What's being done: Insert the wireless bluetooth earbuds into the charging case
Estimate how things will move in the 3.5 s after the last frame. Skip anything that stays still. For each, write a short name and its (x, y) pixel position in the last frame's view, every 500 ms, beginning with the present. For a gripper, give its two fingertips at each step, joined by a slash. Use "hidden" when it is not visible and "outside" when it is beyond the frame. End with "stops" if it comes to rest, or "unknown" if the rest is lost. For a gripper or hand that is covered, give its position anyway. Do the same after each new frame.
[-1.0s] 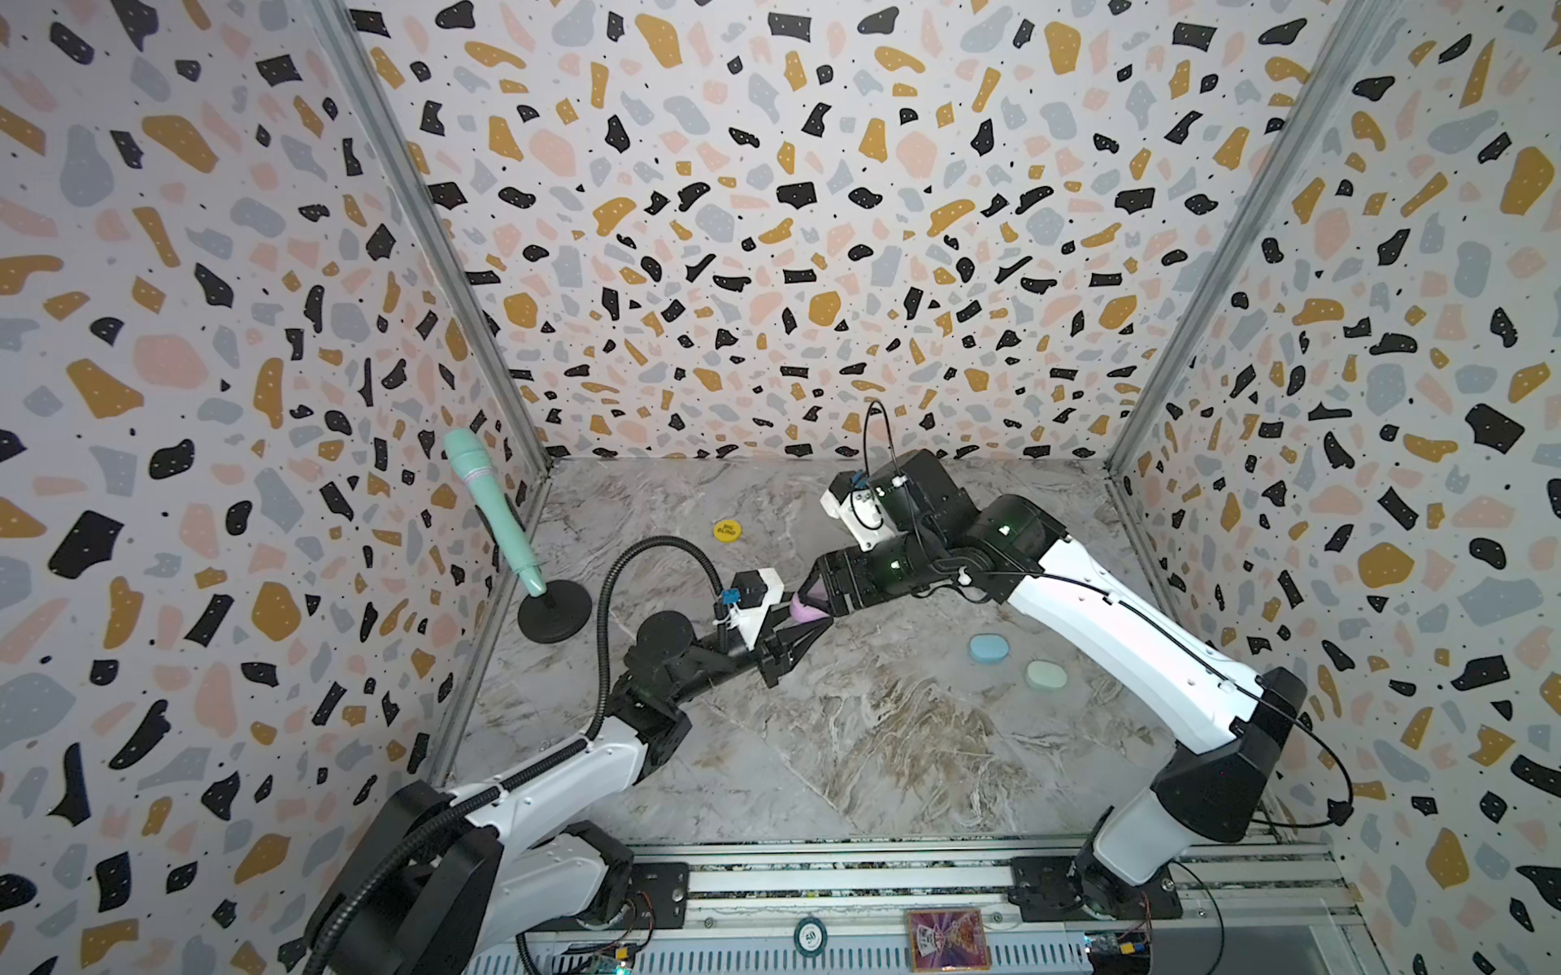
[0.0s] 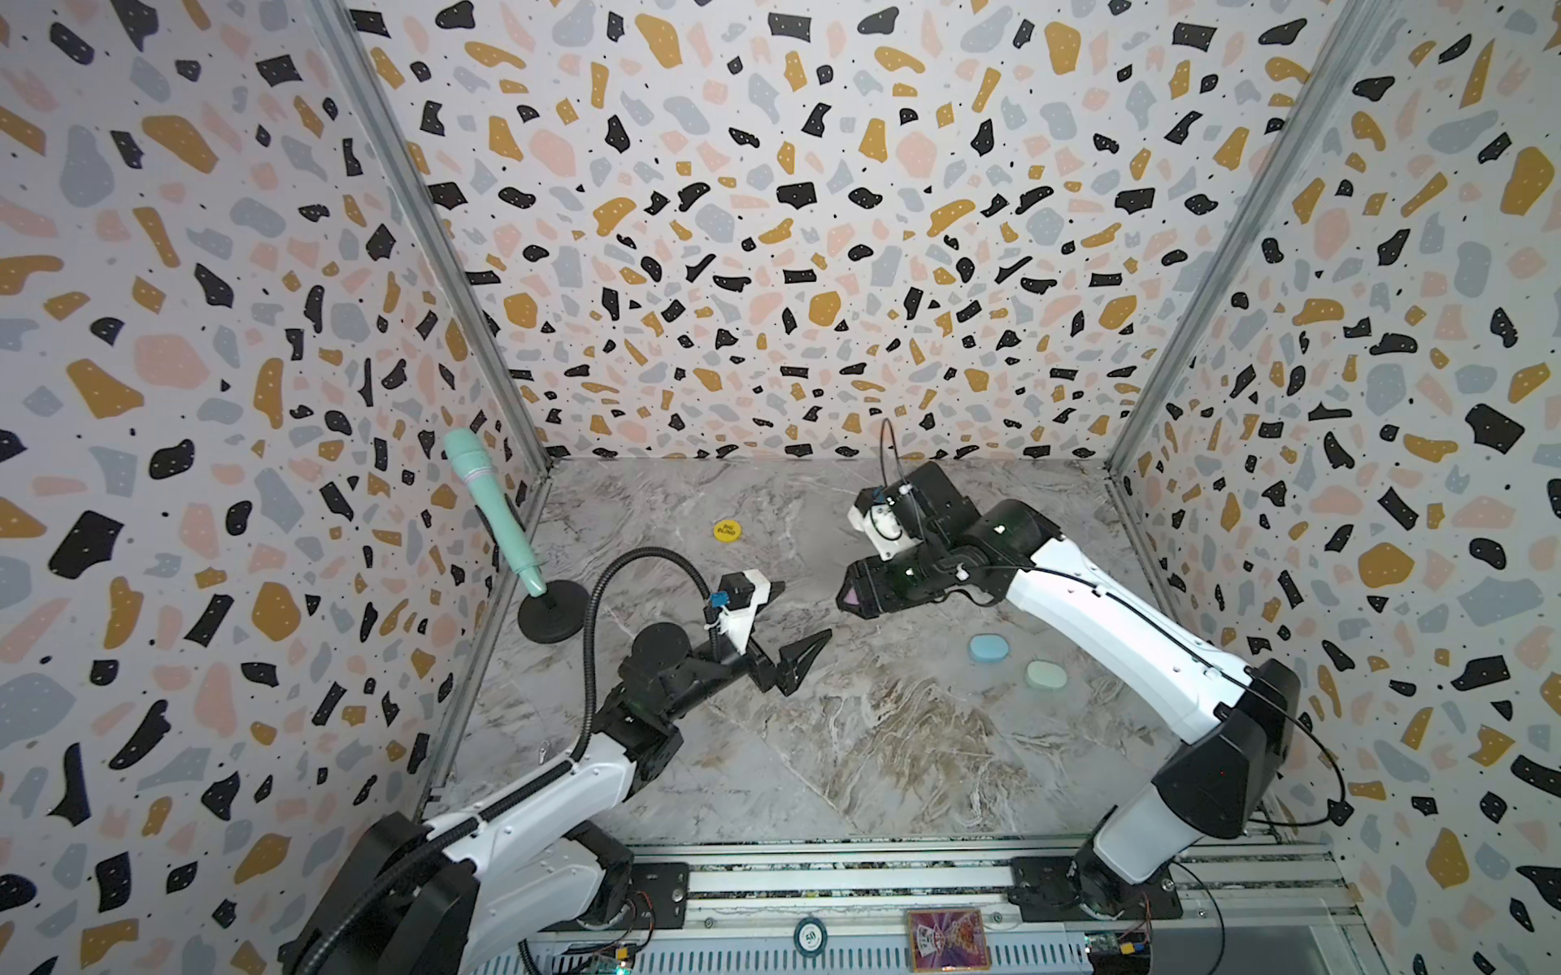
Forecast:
pink earbud charging case: (851, 597) hidden hidden hidden hidden (941, 687) stops
robot's left gripper: (785, 586)/(829, 633) (738, 615)/(793, 638) (740, 613)/(795, 634) (733, 604)/(791, 622) (685, 588)/(752, 598) (602, 588)/(675, 584) (592, 611)/(662, 606) (589, 629)/(657, 620)
robot's right gripper: (839, 604)/(872, 595) (918, 677)/(952, 673) (924, 690)/(957, 687) (914, 685)/(961, 680) (926, 635)/(984, 631) (999, 587)/(1060, 588) (1000, 610)/(1060, 605) (1007, 607)/(1068, 604)

